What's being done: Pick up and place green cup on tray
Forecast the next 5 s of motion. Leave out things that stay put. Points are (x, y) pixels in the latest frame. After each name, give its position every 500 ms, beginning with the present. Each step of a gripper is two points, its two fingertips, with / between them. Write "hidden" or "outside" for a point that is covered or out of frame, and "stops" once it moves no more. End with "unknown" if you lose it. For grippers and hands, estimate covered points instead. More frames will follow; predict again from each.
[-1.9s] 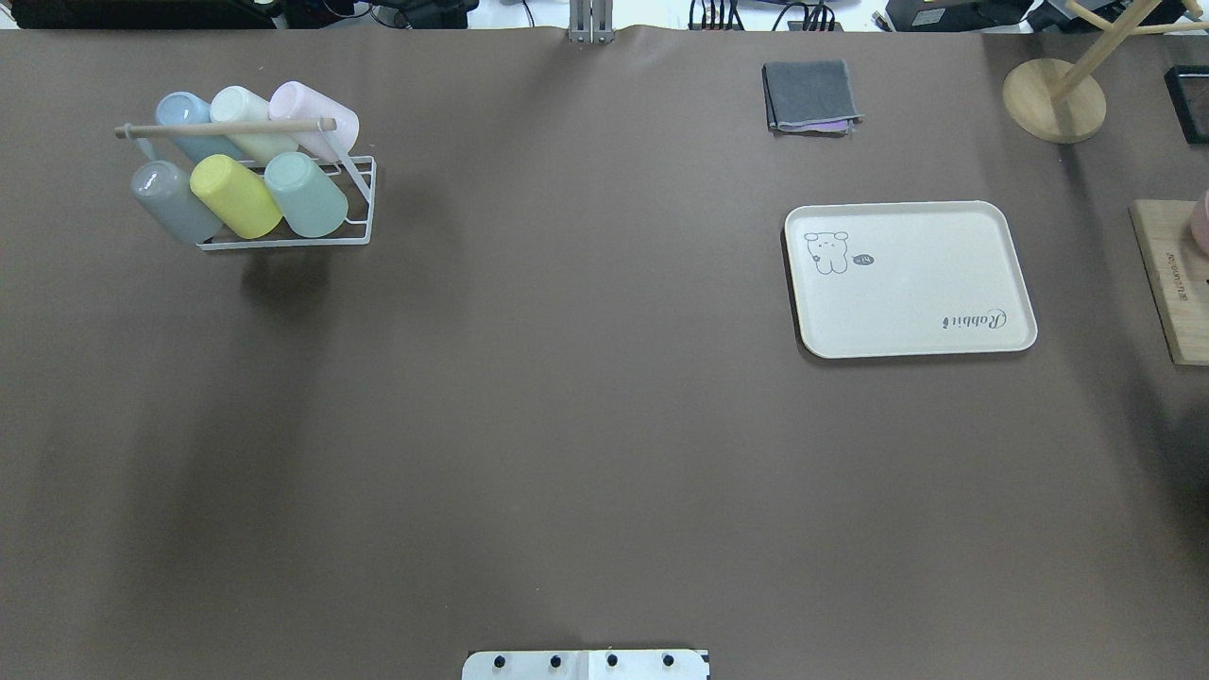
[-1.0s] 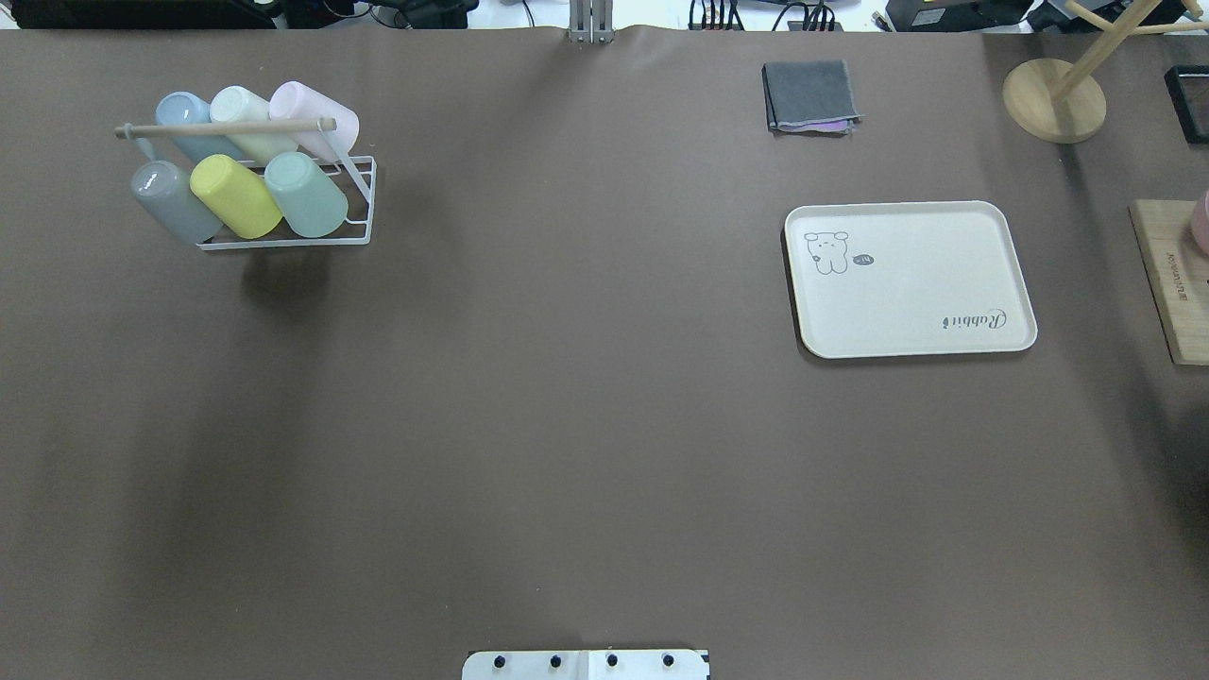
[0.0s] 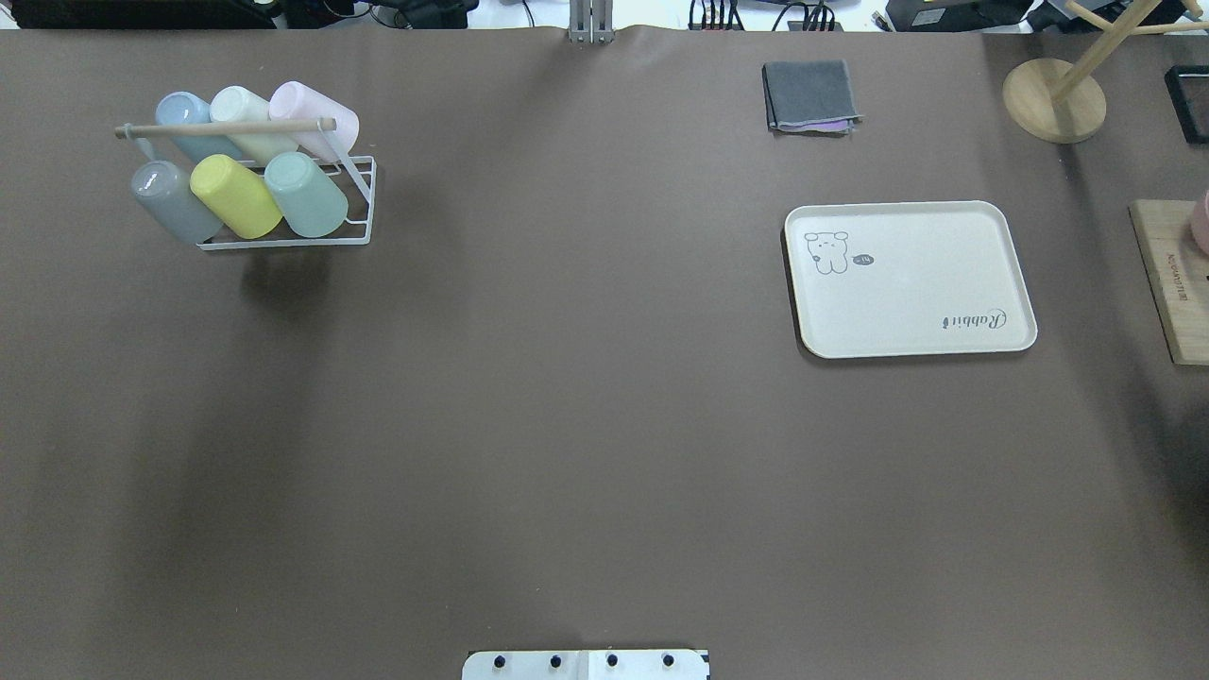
robot's left gripper: outside outside outside outside/(17, 156) (130, 186)/(223, 187) (225, 207)/(301, 255) (270, 203)/(299, 284) (316, 207)/(296, 283) (321, 168)/(264, 225) (329, 175)/(261, 217) (349, 207)/(277, 236)
robot's right gripper: outside outside (1131, 260)/(1195, 254) (1047, 253)/(1104, 247) (1016, 233)/(1071, 228) (1012, 240)/(1064, 237) (1008, 245)/(1053, 243) (995, 250)/(1034, 248) (995, 254)/(1020, 252) (1003, 254)/(1008, 254) (1004, 254)/(1007, 254)

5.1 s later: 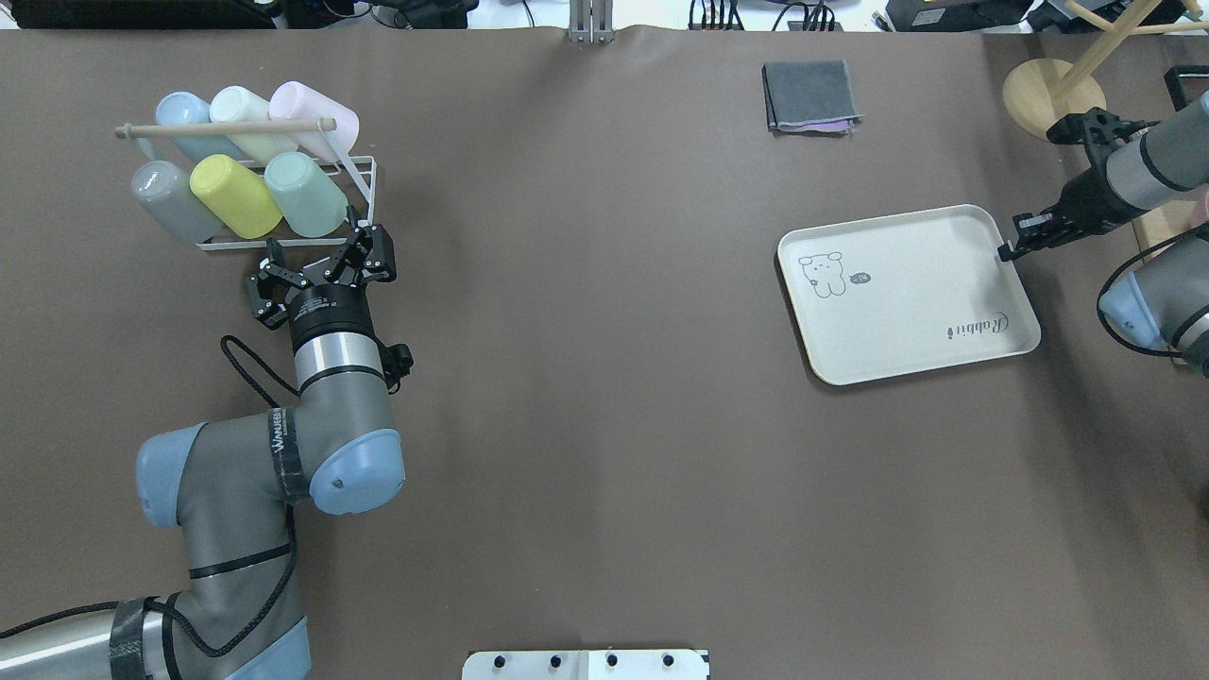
white rabbit-print tray: (909, 295) (876, 282) (790, 268) (645, 290) (568, 334) (555, 366) (566, 369) (577, 368) (587, 366) stops
robot's left gripper: (350, 210)/(277, 239) (317, 221)/(244, 247) (322, 233)/(248, 256) (339, 233)/(266, 255) (339, 226)/(267, 248) (332, 205)/(261, 229) (330, 187)/(260, 212) (337, 173)/(266, 196) (329, 168)/(262, 191) (318, 165)/(267, 183) (317, 159)/(266, 177)
robot's right gripper: (1004, 254)/(1007, 254) (981, 244)/(983, 244) (897, 241)/(899, 242) (762, 264)/(765, 264) (681, 313)/(684, 313) (673, 332)/(676, 332) (684, 332)/(687, 332) (695, 334)/(698, 334) (702, 334)/(706, 334) (700, 331)/(723, 331) (729, 284)/(794, 286)

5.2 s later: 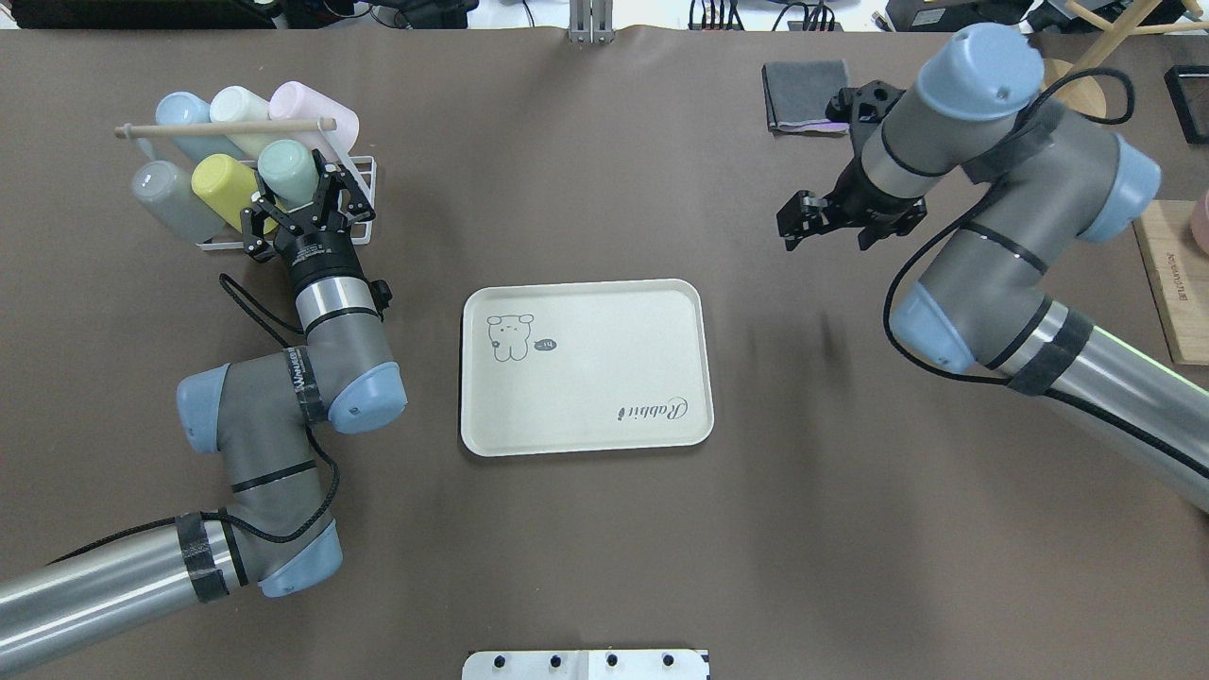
green cup: (291, 176) (285, 167) (261, 143) (225, 102) (243, 85) (340, 116) (427, 160) (503, 217) (579, 274) (621, 310) (625, 323)
robot's left gripper: (315, 154)/(264, 173) (312, 147)/(261, 166) (293, 130)/(238, 149) (247, 76)/(189, 100) (263, 47)/(221, 82) (372, 84)/(356, 130) (460, 124)/(473, 179) (530, 187)/(558, 235) (586, 270)/(617, 310) (616, 325)/(645, 365) (613, 334)/(641, 374)
robot's right gripper: (791, 246)/(858, 245) (980, 203)/(1053, 187) outside outside outside outside outside outside stops

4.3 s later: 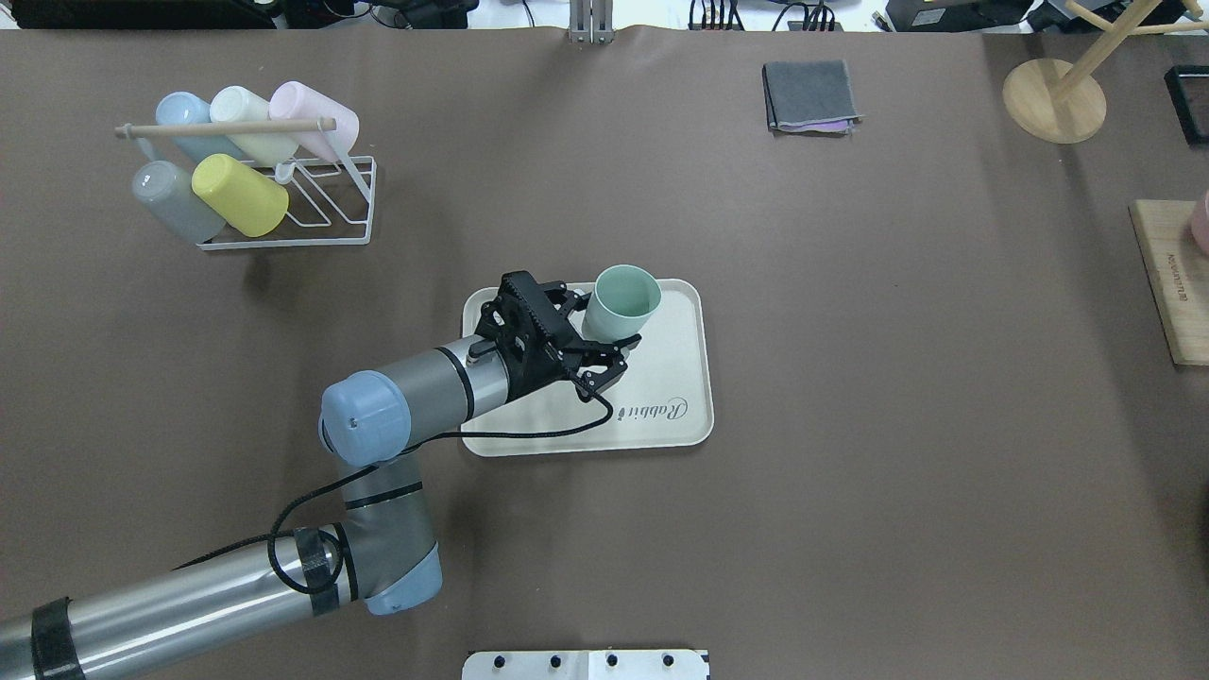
green cup: (620, 304) (623, 317) (627, 330) (631, 343) (616, 352) (615, 355) (605, 361) stops
robot's left gripper: (609, 305)/(640, 345) (613, 332)/(641, 372) (614, 335)/(642, 375) (617, 335)/(643, 376) (611, 328)/(646, 384) (610, 325)/(647, 384) (585, 325)/(622, 386) (602, 308)/(642, 374) (643, 234)/(692, 303) (640, 76)/(701, 144) outside

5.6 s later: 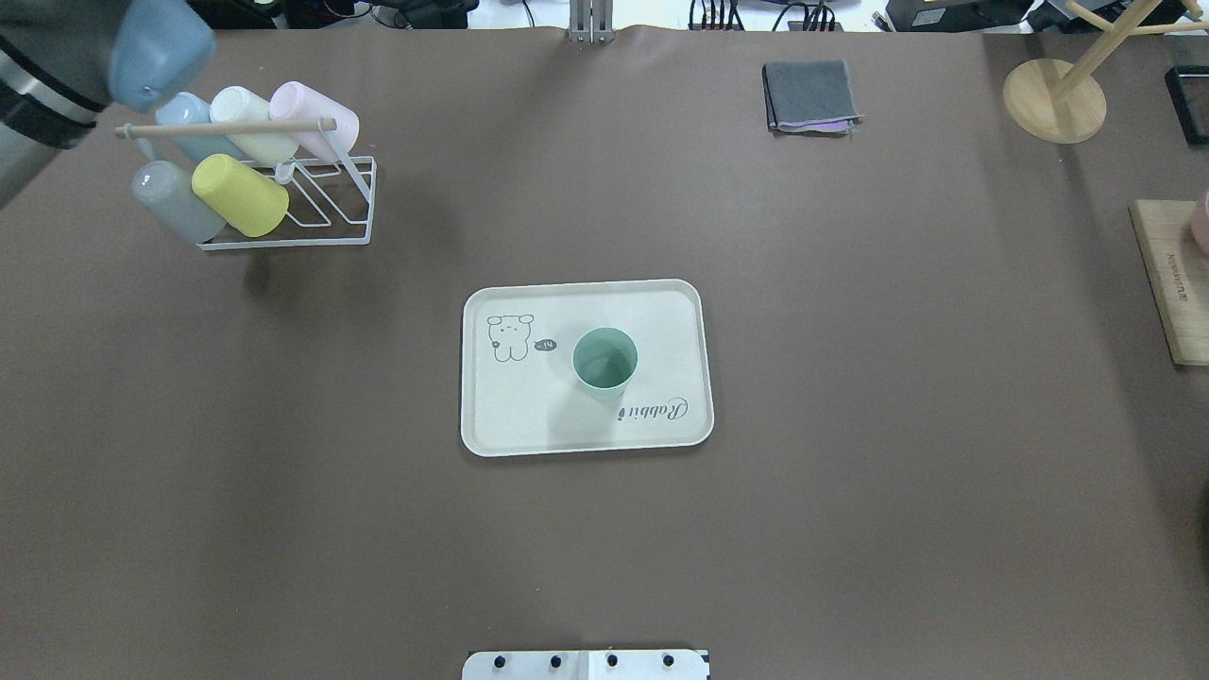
robot's left gripper: outside outside/(100, 3) outside outside outside outside outside outside stops

